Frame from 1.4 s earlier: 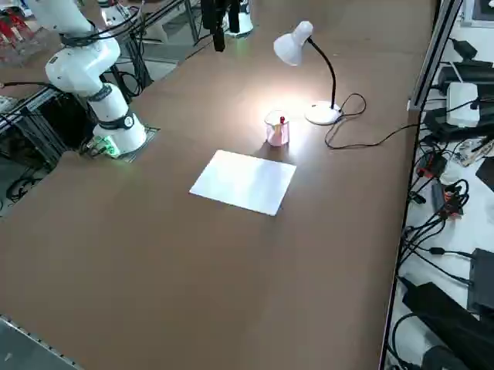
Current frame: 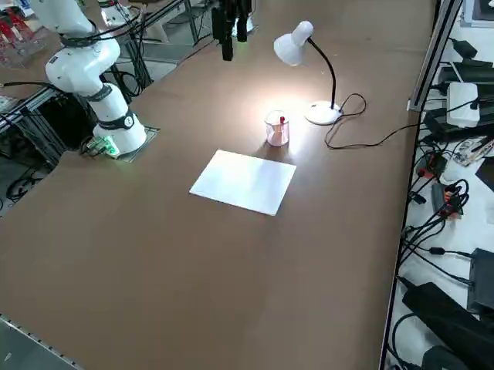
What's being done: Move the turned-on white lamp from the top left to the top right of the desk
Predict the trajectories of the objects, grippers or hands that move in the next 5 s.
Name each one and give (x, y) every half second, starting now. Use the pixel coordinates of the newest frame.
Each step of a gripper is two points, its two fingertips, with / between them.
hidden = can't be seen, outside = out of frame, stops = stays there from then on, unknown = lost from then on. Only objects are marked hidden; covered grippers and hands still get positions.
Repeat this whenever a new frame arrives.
white gooseneck desk lamp: (309, 73) (309, 73) (309, 73) (309, 73) (309, 73) (309, 73) (309, 73) (309, 73) (313, 79) (321, 91) (330, 103)
gripper: (228, 61)/(243, 43) (255, 46)/(265, 29) (277, 15)/(288, 1) (286, 24)/(299, 11) (295, 33)/(306, 21) (300, 36)/(309, 24) (302, 42)/(310, 30) (304, 44)/(311, 34) (306, 43)/(312, 34) (323, 36)/(334, 24) (326, 63)/(348, 49)

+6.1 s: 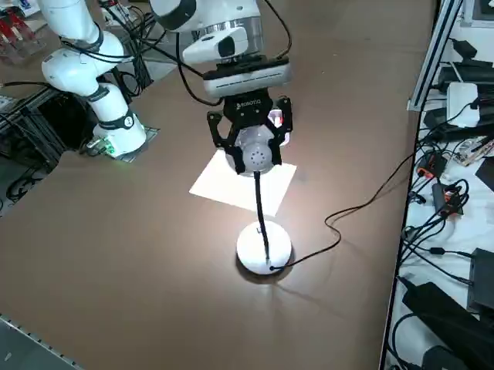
white gooseneck desk lamp: (259, 202) (262, 194) (265, 187) (268, 185) (269, 186) (270, 188) (270, 190) stops
gripper: (241, 173)/(275, 166) (244, 166)/(279, 162) (246, 144)/(281, 139) (254, 153)/(285, 145) (254, 154)/(285, 146) (260, 153)/(290, 143) (256, 158)/(285, 148) (255, 160)/(284, 150) (254, 159)/(283, 149) (255, 156)/(283, 146) (254, 154)/(283, 145)

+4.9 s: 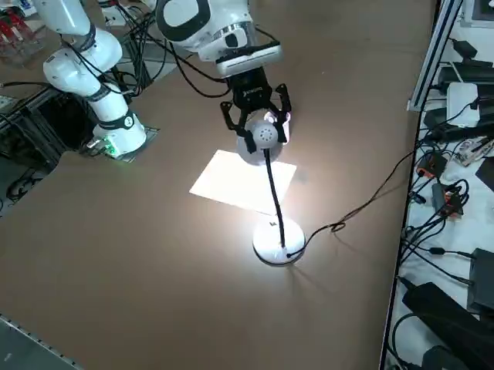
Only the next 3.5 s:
gripper: (254, 154)/(283, 145) (249, 152)/(287, 140) (244, 146)/(285, 135) (200, 105)/(248, 102) (186, 100)/(224, 95) (212, 56)/(240, 45) (223, 49)/(244, 34) (234, 47)/(254, 30)

